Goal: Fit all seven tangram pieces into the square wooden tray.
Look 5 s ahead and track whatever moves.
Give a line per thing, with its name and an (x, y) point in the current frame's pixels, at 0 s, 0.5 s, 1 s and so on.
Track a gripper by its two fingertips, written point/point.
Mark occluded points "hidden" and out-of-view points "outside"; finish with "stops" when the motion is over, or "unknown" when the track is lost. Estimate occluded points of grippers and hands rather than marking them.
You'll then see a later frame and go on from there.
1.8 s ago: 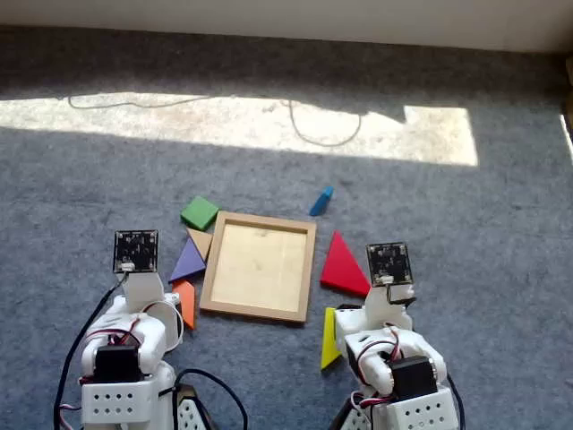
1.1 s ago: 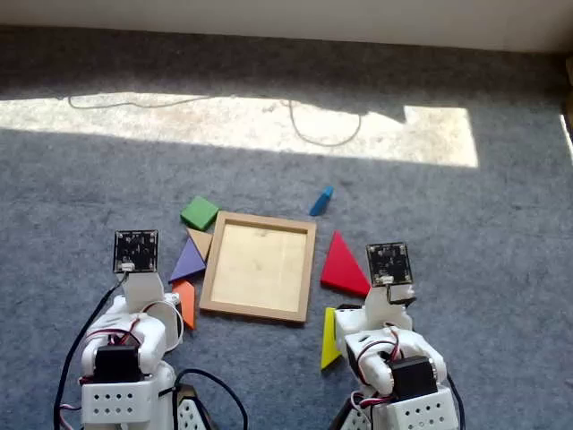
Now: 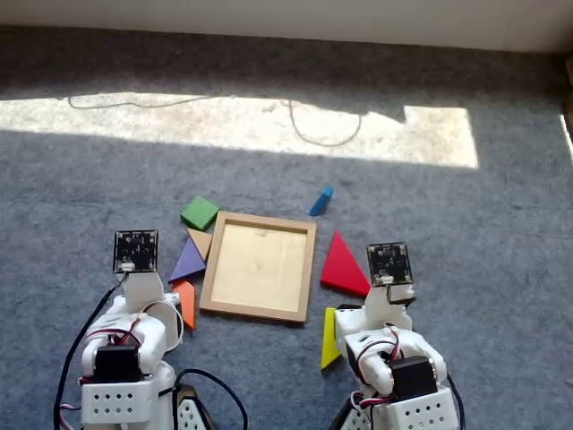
right gripper: (365, 310)/(372, 309) (368, 306)/(375, 305) (382, 263)/(390, 262) (366, 263)/(381, 260) (348, 267)/(373, 260) (327, 283)/(370, 265) (326, 283)/(369, 264) (324, 280)/(368, 262) (321, 274)/(369, 262) (320, 267)/(369, 257) (316, 266)/(365, 256)

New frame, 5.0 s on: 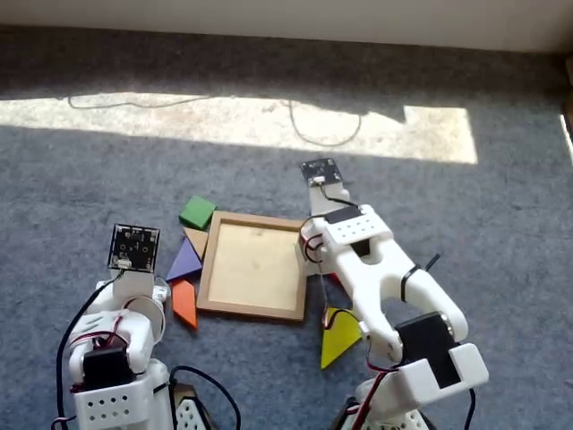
large red triangle: (346, 270) (342, 278) hidden hidden hidden hidden hidden hidden hidden hidden (285, 261)
right gripper: (316, 266)/(365, 256) (329, 260)/(374, 253) (322, 272)/(368, 260) (316, 283)/(361, 268) (314, 284)/(360, 267) (320, 288)/(359, 272) (322, 288)/(356, 273) (319, 285)/(350, 272) (298, 277)/(329, 266) (277, 270)/(309, 261) (264, 264)/(297, 258)

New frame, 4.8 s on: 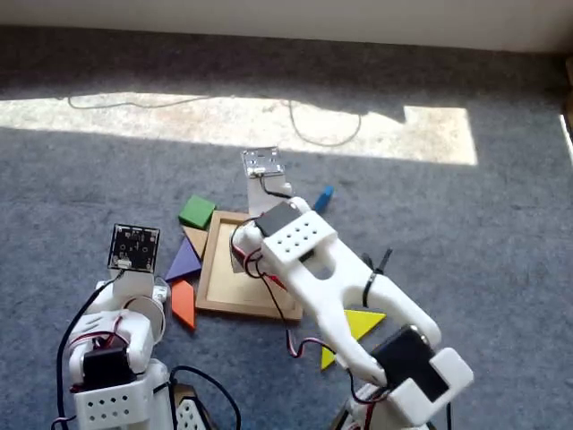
right gripper: (264, 265)/(297, 257) (263, 263)/(297, 258) (261, 261)/(297, 259) (254, 261)/(292, 255) (255, 262)/(294, 253) (267, 262)/(308, 251) (297, 259)/(340, 248) (323, 268)/(373, 262) (335, 322)/(406, 347) (320, 309)/(382, 321) (326, 283)/(397, 287)

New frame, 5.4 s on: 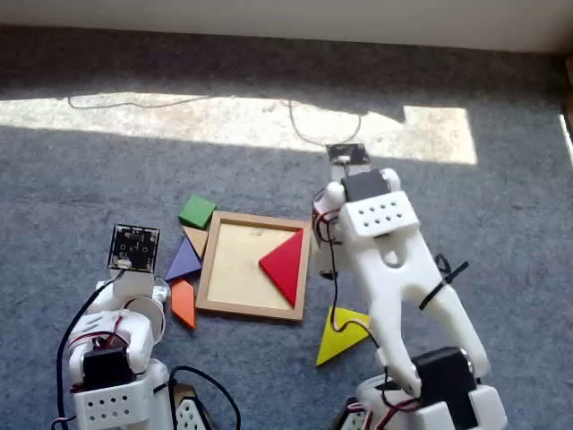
large yellow triangle: (343, 331) (343, 331) hidden hidden hidden (354, 307) (351, 308) (353, 310) (340, 297) (292, 277) (253, 278)
left gripper: (141, 296)/(133, 295) (141, 296)/(133, 295) (141, 296)/(133, 295) (141, 296)/(133, 295) (141, 296)/(133, 295) (141, 296)/(133, 295) (141, 296)/(133, 295) (141, 296)/(133, 295) (141, 296)/(133, 295) (131, 296)/(124, 295) (115, 296)/(108, 296)
right gripper: (328, 275)/(397, 266) (331, 350)/(382, 322) (333, 335)/(381, 310) (336, 319)/(380, 297) (334, 322)/(376, 299) (333, 314)/(367, 293) (335, 313)/(362, 294) (339, 311)/(364, 295) (328, 301)/(352, 285) (284, 288)/(304, 267) (248, 291)/(264, 265)

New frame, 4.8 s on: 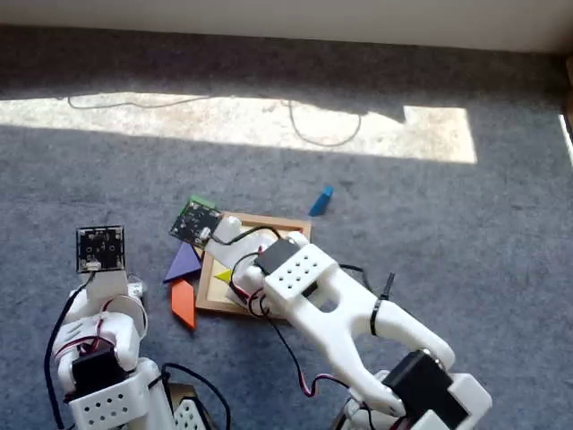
large yellow triangle: (255, 278) (249, 279) (244, 280) (244, 280) (254, 290) stops
small blue triangle: (321, 201) (321, 201) (321, 201) (321, 201) (321, 201) hidden hidden hidden hidden hidden (286, 203)
right gripper: (251, 290)/(267, 265) (244, 291)/(259, 265) (239, 292)/(253, 265) (232, 288)/(258, 265) (250, 302)/(269, 271) (292, 260)/(321, 241) (317, 224)/(352, 224) (315, 208)/(347, 215) (317, 206)/(340, 211) (321, 205)/(334, 208) (298, 214)/(308, 209)

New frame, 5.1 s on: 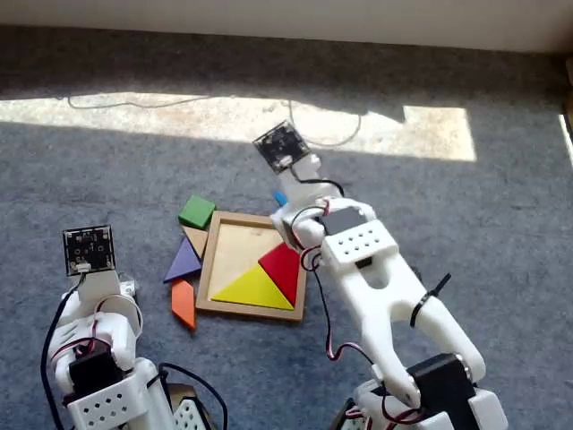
small blue triangle: (286, 203) hidden hidden hidden hidden (266, 229) (265, 229) (256, 234) (251, 237) stops
right gripper: (290, 219)/(300, 211) (278, 242)/(286, 233) (276, 246)/(284, 237) (274, 250)/(282, 241) (272, 250)/(280, 241) (273, 233)/(280, 220) (271, 236)/(280, 225) (263, 246)/(272, 237) (257, 250)/(266, 241) (255, 251)/(264, 242) (251, 259)/(260, 250)

